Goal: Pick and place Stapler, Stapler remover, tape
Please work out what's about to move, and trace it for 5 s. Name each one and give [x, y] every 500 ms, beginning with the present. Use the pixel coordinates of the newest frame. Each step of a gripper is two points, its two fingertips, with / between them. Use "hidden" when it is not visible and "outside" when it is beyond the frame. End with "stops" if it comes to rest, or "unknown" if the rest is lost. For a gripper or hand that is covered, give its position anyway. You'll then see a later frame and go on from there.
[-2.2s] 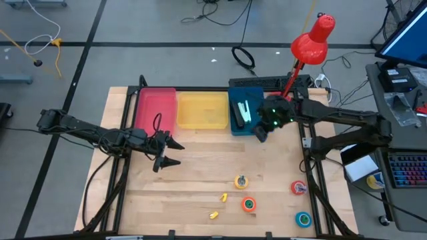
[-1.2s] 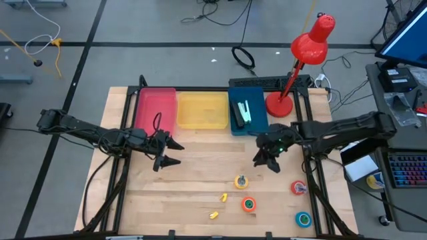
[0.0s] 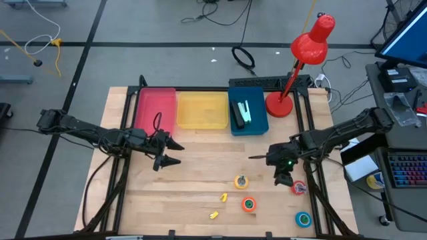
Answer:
robot's left gripper: [185, 150]/[182, 162] [185, 149]/[182, 163] [185, 150]/[182, 161] [185, 149]/[182, 161] [185, 149]/[182, 161] [185, 150]/[181, 163] [178, 149]/[168, 163] [176, 144]/[171, 157] [175, 146]/[170, 159] [175, 147]/[170, 160] [175, 150]/[169, 164]
robot's right gripper: [276, 184]/[275, 179] [280, 187]/[280, 182] [262, 188]/[259, 184] [259, 199]/[255, 194] [258, 204]/[253, 199] [259, 209]/[254, 204] [258, 208]/[253, 203] [255, 207]/[250, 202] [251, 207]/[247, 201] [253, 213]/[252, 208] [251, 213]/[252, 210]

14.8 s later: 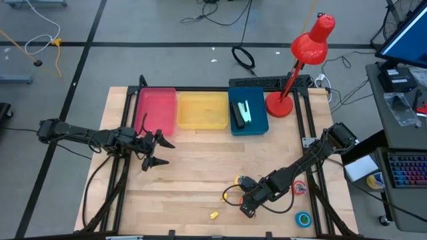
green staple remover: hidden hidden hidden hidden [242, 203] [242, 203] [242, 203] [241, 203] [241, 203] [240, 201] [240, 175]
robot's right gripper: [249, 201]/[249, 201] [248, 202]/[248, 202] [247, 202]/[247, 202] [246, 202]/[246, 202] [249, 201]/[248, 200] [247, 203]/[242, 197] [244, 206]/[239, 200] [244, 205]/[240, 201] [244, 202]/[241, 199] [242, 200]/[241, 198] [242, 193]/[241, 191]

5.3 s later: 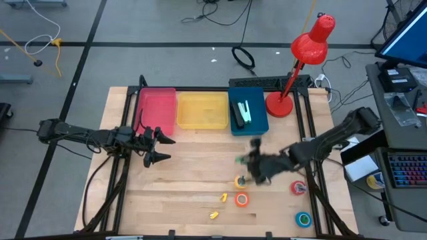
green staple remover: [240, 160] hidden hidden hidden [260, 125] stops
robot's right gripper: [241, 157]/[241, 155] [258, 116]/[258, 114] [259, 122]/[259, 120] [257, 123]/[258, 117] [263, 142]/[266, 137] [293, 187]/[295, 183] [308, 217]/[309, 212] [307, 220]/[307, 214] stops

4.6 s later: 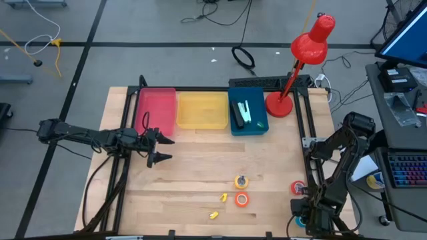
green staple remover: hidden hidden hidden hidden hidden hidden hidden [295, 205] [267, 170] [260, 126] [253, 124]
robot's right gripper: [305, 222]/[304, 215] [307, 223]/[306, 216] [305, 222]/[304, 215] [304, 223]/[304, 218] [305, 221]/[305, 218] [305, 219]/[305, 216] [308, 216]/[308, 213] [299, 215]/[299, 213] [264, 168]/[264, 166] [259, 122]/[261, 121] [253, 116]/[255, 114]

